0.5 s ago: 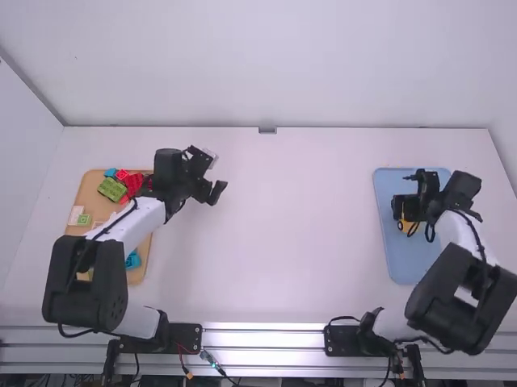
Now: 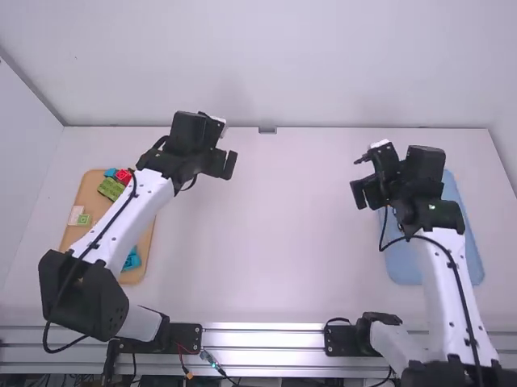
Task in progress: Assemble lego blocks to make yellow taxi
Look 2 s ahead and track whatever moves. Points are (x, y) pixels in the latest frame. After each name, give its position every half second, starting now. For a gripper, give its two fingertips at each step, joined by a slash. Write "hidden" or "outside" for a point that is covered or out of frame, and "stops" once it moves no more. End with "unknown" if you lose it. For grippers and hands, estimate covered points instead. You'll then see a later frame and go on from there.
robot's left gripper: (201, 148)/(233, 159) (173, 136)/(203, 140) (150, 138)/(172, 138) (154, 168)/(162, 168) (161, 202)/(161, 202)
robot's right gripper: (351, 183)/(387, 167) (358, 178)/(391, 166) (374, 180)/(397, 179) (376, 204)/(384, 204) (373, 219)/(373, 219)

